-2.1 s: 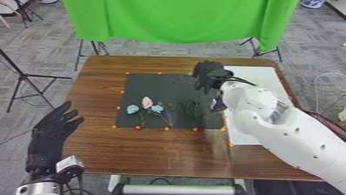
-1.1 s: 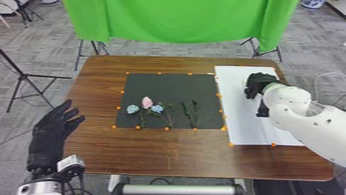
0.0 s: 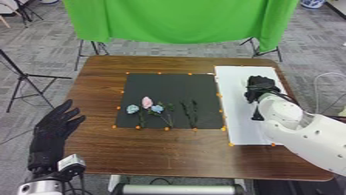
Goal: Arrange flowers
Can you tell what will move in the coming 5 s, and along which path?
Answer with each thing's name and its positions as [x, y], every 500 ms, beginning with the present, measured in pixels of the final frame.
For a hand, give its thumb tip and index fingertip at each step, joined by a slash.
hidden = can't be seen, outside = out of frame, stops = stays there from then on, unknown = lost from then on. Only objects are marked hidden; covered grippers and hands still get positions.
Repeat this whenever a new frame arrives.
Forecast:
left hand: [78, 110]/[71, 101] [77, 112]/[70, 102] [78, 110]/[71, 100] [79, 107]/[72, 98] [79, 105]/[72, 95] [82, 104]/[75, 95] [83, 105]/[76, 96] [83, 106]/[77, 97] [84, 107]/[77, 97] [82, 110]/[75, 100] [80, 110]/[73, 100]
right hand: [250, 101]/[246, 95] [229, 81]/[224, 76] [189, 93]/[184, 89] [170, 101]/[166, 95] [167, 104]/[162, 97] [167, 106]/[163, 100] [169, 109]/[164, 102] [170, 108]/[166, 102] [171, 107]/[165, 101] [179, 101]/[172, 95] [219, 90]/[210, 86]

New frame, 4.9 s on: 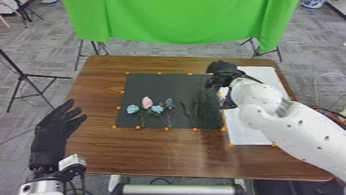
small white flower head: hidden hidden hidden [259, 90] hidden hidden [188, 80] [192, 89] [192, 94] [190, 97] [188, 100]
left hand: [79, 110]/[73, 100] [81, 110]/[74, 100] [82, 110]/[75, 100] [83, 109]/[76, 100] [83, 108]/[75, 98] [79, 107]/[71, 97] [79, 103]/[72, 94] [79, 100]/[71, 91] stops
right hand: [216, 89]/[207, 86] [230, 94]/[222, 90] [244, 98]/[237, 94] [258, 103]/[252, 99] [253, 100]/[249, 93] [233, 87]/[228, 80] [193, 88]/[187, 81] [197, 96]/[191, 90] [196, 101]/[190, 95] [194, 104]/[188, 98] [191, 107]/[185, 100]

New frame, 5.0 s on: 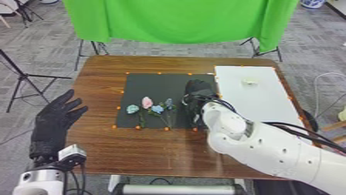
left hand: [81, 100]/[73, 90] [81, 102]/[73, 92] [81, 104]/[73, 94] [81, 105]/[74, 95] [82, 105]/[75, 95] [83, 104]/[76, 94] [84, 104]/[77, 94] [85, 104]/[78, 94] [86, 104]/[79, 94] stops
right hand: [191, 107]/[185, 100] [198, 102]/[191, 96] [205, 97]/[197, 92] [216, 92]/[207, 88] [233, 87]/[224, 84] [250, 83]/[241, 80] [261, 84]/[254, 83] [256, 93]/[254, 88] [252, 95]/[248, 90] [251, 95]/[246, 91] [249, 97]/[246, 89]

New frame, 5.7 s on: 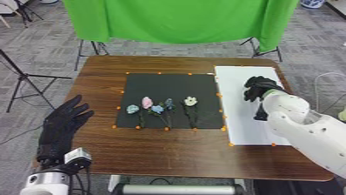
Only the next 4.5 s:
large cream flower head: [250, 82] [249, 81] [242, 84] [212, 101] [202, 103] [203, 101] [202, 108] [201, 113] stops
right hand: [247, 99]/[246, 86] [248, 96]/[246, 86] [244, 97]/[240, 88] [213, 109]/[212, 97] [204, 110]/[203, 97] [206, 108]/[205, 95] [206, 114]/[204, 102] [205, 116]/[204, 105] [214, 111]/[209, 96] [228, 105]/[215, 84]

